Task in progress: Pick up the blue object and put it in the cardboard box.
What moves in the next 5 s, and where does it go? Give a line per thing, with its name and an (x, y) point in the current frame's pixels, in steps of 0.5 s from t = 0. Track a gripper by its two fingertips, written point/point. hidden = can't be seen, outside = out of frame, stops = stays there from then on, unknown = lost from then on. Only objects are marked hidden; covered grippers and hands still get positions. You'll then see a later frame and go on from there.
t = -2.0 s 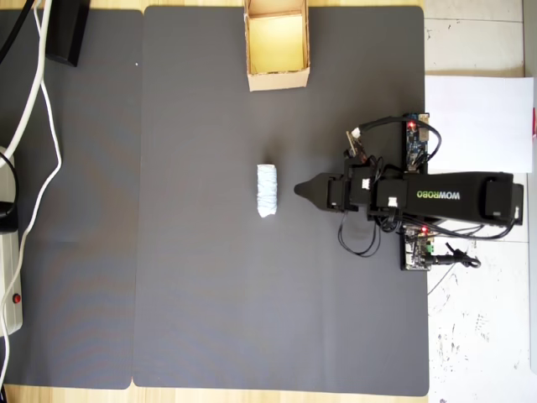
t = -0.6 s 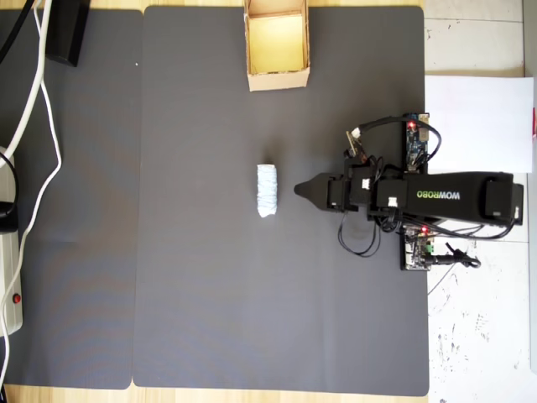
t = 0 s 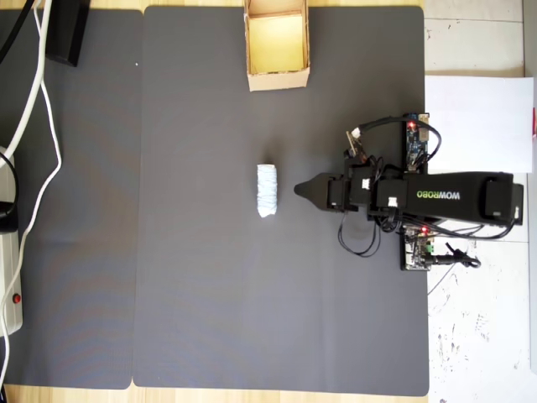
black robot gripper: (294, 190)/(299, 191) (294, 190)/(299, 191) (294, 190)/(299, 191) (294, 190)/(299, 191) (294, 189)/(299, 190) (290, 190)/(301, 191) (282, 192)/(298, 192) (273, 194)/(293, 194) (263, 196)/(288, 195) (256, 191)/(286, 192) (262, 188)/(284, 189)

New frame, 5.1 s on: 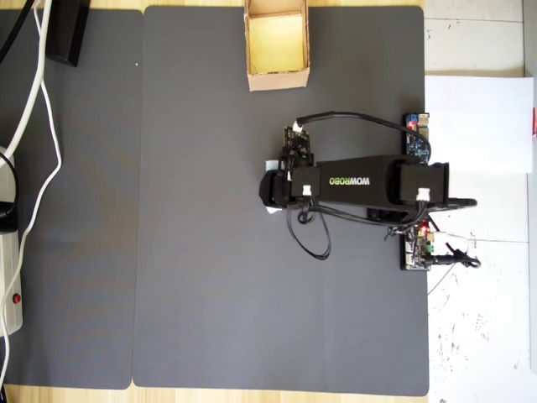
light blue rolled cloth: (274, 186) (272, 181) (279, 172) (287, 163) (291, 145) (284, 92) (282, 50) (284, 42) (283, 52) stops
black robot gripper: (263, 188)/(284, 189) (261, 184)/(280, 185) (267, 175)/(284, 177) (273, 165)/(289, 169) (276, 146)/(290, 151) (269, 86)/(282, 97) (266, 36)/(279, 53) (267, 15)/(280, 40) (263, 47)/(277, 75) (256, 129)/(271, 148) (267, 164)/(278, 177)

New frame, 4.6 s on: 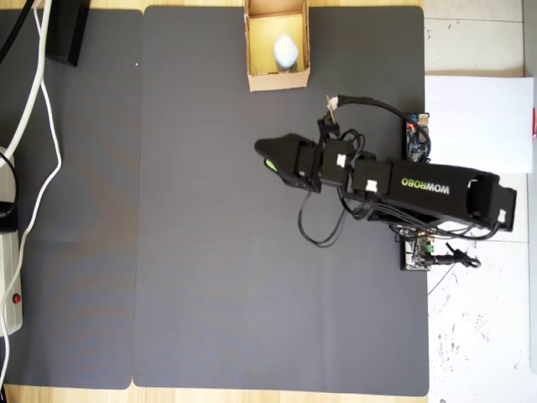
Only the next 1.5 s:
black robot gripper: (255, 145)/(269, 163) (270, 169)/(280, 180) (284, 193)/(291, 197) (293, 207)/(298, 207)

